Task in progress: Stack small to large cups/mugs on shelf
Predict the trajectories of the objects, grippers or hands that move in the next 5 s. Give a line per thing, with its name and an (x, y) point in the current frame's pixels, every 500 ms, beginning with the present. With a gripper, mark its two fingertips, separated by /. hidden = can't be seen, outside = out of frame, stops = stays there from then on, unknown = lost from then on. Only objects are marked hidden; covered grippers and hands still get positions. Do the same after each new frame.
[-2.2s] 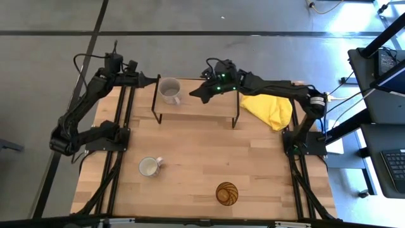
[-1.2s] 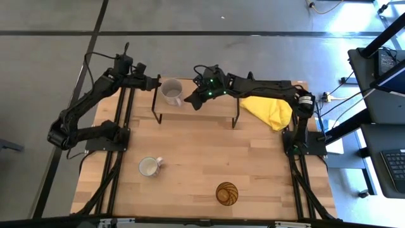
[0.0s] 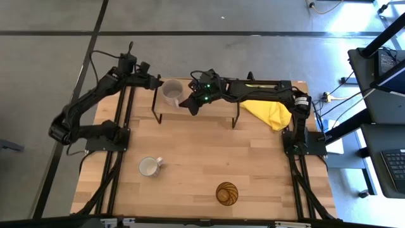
robot's left gripper: (166, 84)/(166, 84) (169, 84)/(169, 84) (171, 81)/(171, 81) (171, 82)/(172, 82) (167, 75)/(167, 75) (166, 76)/(166, 76) (169, 78)/(169, 78) (169, 78)/(169, 78) (168, 84)/(168, 84) (169, 83)/(170, 83) (163, 76)/(164, 77)

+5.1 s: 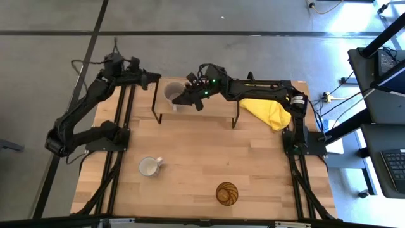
robot's left gripper: (161, 75)/(161, 75) (141, 104)/(141, 104) (119, 103)/(119, 103) (127, 108)/(127, 108) (123, 127)/(123, 127) (62, 160)/(62, 160) (84, 104)/(84, 104) (87, 112)/(87, 112) (63, 67)/(63, 67) (116, 125)/(116, 125) (132, 161)/(132, 161)
robot's right gripper: (173, 102)/(172, 102) (170, 115)/(169, 113) (182, 94)/(182, 92) (178, 107)/(179, 104) (168, 116)/(169, 114) (151, 121)/(153, 120) (155, 110)/(157, 109) (157, 111)/(158, 110) (161, 108)/(163, 107) (160, 110)/(161, 109) (157, 115)/(159, 114)

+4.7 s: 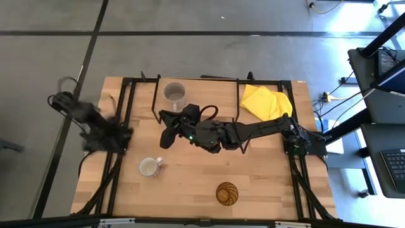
white patterned mug: (150, 167) (150, 167) (150, 167) (150, 167) (150, 167) (150, 167) (150, 167) (146, 171) (139, 175) (133, 175) (132, 175)
robot's left gripper: (125, 155)/(125, 155) (131, 150)/(131, 150) (133, 160)/(133, 160) (140, 162)/(140, 162) (142, 158)/(144, 162) (143, 156)/(145, 160) (141, 161)/(144, 165) (142, 161)/(142, 162) (146, 166)/(146, 167) (143, 170)/(142, 170) (143, 172)/(141, 173)
robot's right gripper: (159, 111)/(161, 110) (158, 119)/(159, 118) (170, 115)/(172, 114) (200, 113)/(203, 111) (201, 116)/(213, 109) (201, 113)/(213, 107) (201, 113)/(213, 107) (201, 113)/(213, 107) (200, 117)/(211, 110) (194, 130)/(204, 123) (188, 132)/(198, 126)

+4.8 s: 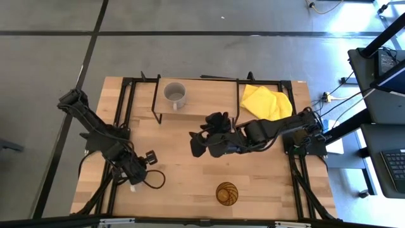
white patterned mug: (132, 175) (132, 175) (135, 175) (137, 175) (138, 175) (138, 175) (138, 175) (138, 175) (138, 175) (139, 178) (139, 179)
robot's left gripper: (143, 171)/(142, 172) (142, 172)/(140, 173) (145, 171)/(143, 172) (146, 169)/(145, 170) (138, 158)/(138, 160) (126, 166)/(127, 167) (130, 172)/(131, 173) (127, 168)/(128, 169) (128, 170)/(130, 171) (132, 174)/(133, 174) (134, 173)/(135, 173)

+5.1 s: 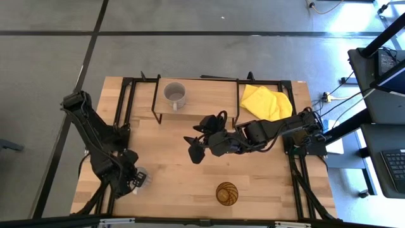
white patterned mug: (139, 179) (147, 161) (176, 129) (196, 106) (196, 96) stops
robot's left gripper: (134, 173)/(135, 173) (142, 152)/(142, 152) (171, 121)/(172, 121) (191, 99)/(192, 99) (191, 89)/(191, 89) stops
robot's right gripper: (184, 138)/(193, 128) (195, 138)/(206, 129) (215, 127)/(224, 118) (238, 96)/(248, 90) (266, 76)/(276, 72) (274, 73)/(282, 68) (271, 74)/(280, 68) (265, 77)/(275, 70) stops

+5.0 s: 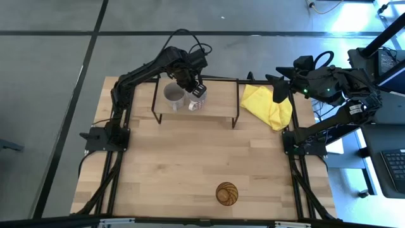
robot's left gripper: (191, 90)/(192, 91) (191, 91)/(192, 92) (189, 87)/(190, 88) (186, 101)/(187, 102) (185, 123)/(185, 123) (183, 119)/(183, 119) (183, 108)/(183, 108) (189, 110)/(189, 110) (190, 108)/(190, 108) (191, 109)/(191, 109) (195, 130)/(195, 130)
robot's right gripper: (265, 76)/(275, 69) (265, 76)/(275, 69) (264, 77)/(274, 70) (234, 108)/(241, 96) (229, 112)/(229, 112) (235, 108)/(235, 108) (235, 106)/(236, 106) (237, 105)/(237, 105) (237, 105)/(237, 105) (238, 105)/(238, 105) (245, 118)/(246, 115)

